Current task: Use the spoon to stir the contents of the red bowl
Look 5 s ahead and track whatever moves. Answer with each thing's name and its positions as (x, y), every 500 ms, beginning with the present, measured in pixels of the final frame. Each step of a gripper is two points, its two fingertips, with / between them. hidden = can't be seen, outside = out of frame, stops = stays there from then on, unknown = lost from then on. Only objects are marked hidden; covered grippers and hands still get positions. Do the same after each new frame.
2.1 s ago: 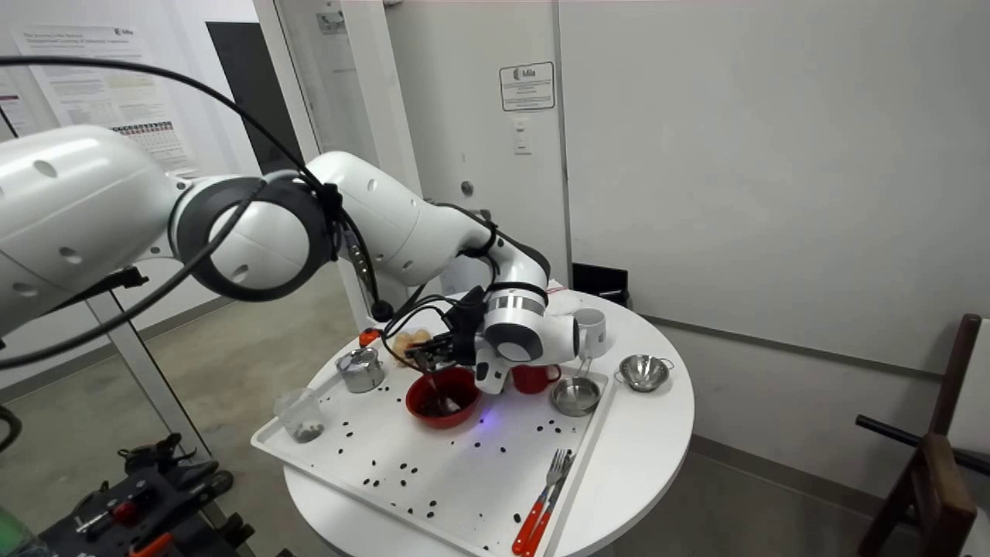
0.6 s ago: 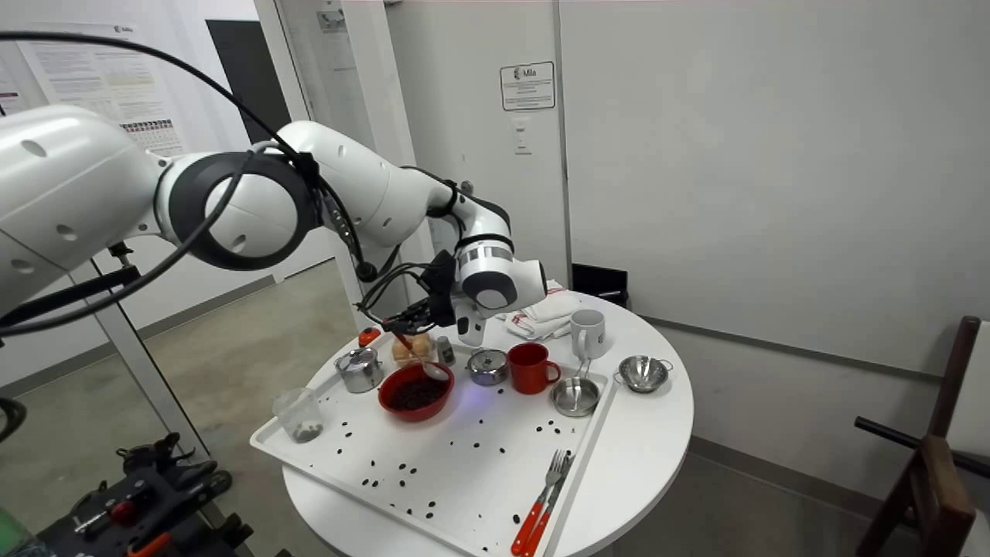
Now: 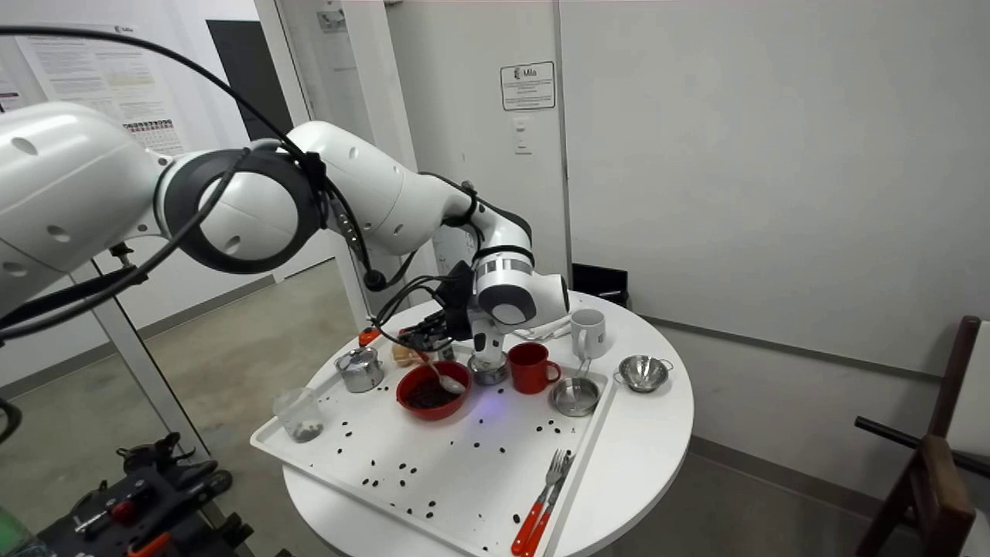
red-handled spoon: (438, 373) (421, 390) (377, 393) (379, 384) (398, 371) (411, 385) (408, 394) (387, 391) (387, 390) (399, 394) (411, 397)
red bowl: (433, 390) (433, 392) (413, 398) (408, 398) (407, 398) (417, 399) (422, 401) (416, 401) (417, 400) (422, 398) (427, 397)
gripper: (399, 343)/(402, 339) (379, 364)/(383, 359) (339, 373)/(342, 368) (336, 364)/(338, 360) (358, 350)/(360, 346) (376, 360)/(379, 355) (374, 373)/(377, 368) (347, 369)/(350, 364) (351, 356)/(353, 352) (386, 352)/(388, 346) (381, 369)/(383, 363)

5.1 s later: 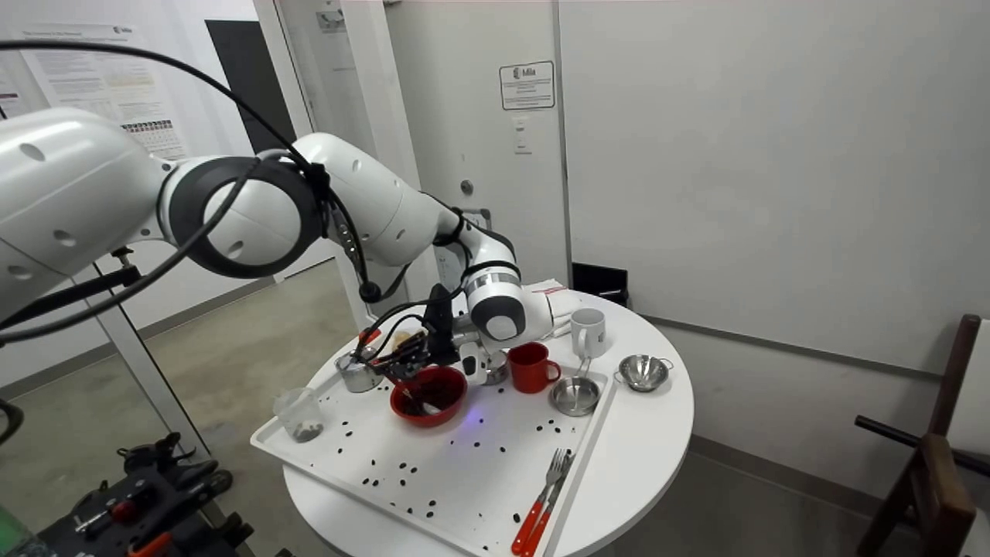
red-handled spoon: (415, 398) (402, 394) (390, 390) (406, 385) (422, 381) (421, 384) (407, 392) (392, 383) (393, 373) (405, 364) (421, 370)
gripper: (374, 374)/(376, 369) (355, 379)/(357, 374) (353, 371)/(355, 366) (355, 359)/(357, 355) (381, 357)/(383, 352) (393, 369)/(395, 363) (366, 380)/(368, 375) (352, 369)/(354, 364) (355, 359)/(356, 354) (367, 350)/(368, 345) (382, 354)/(383, 349)

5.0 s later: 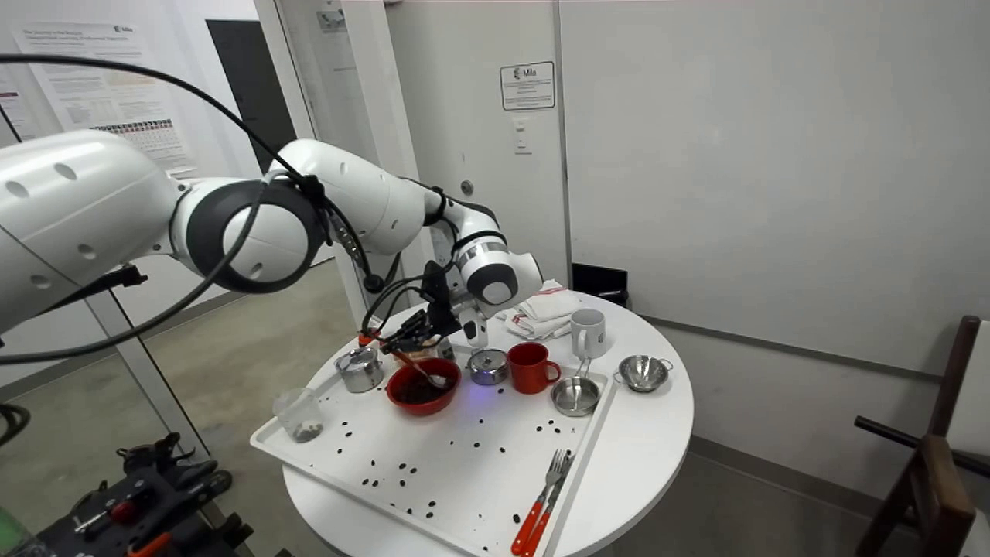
red-handled spoon: (421, 370) (429, 383) (430, 389) (408, 379) (405, 378) (429, 386) (447, 410) (442, 434) (433, 460) (435, 469) (435, 472)
red bowl: (422, 387) (436, 389) (449, 395) stops
gripper: (382, 354)/(383, 349) (388, 367)/(390, 362) (389, 369)/(391, 365) (362, 355)/(365, 352) (350, 350)/(352, 346) (382, 365)/(386, 360) (397, 391)/(402, 384) (394, 411)/(400, 405) (389, 434)/(396, 428) (388, 453)/(395, 447) (391, 460)/(412, 440)

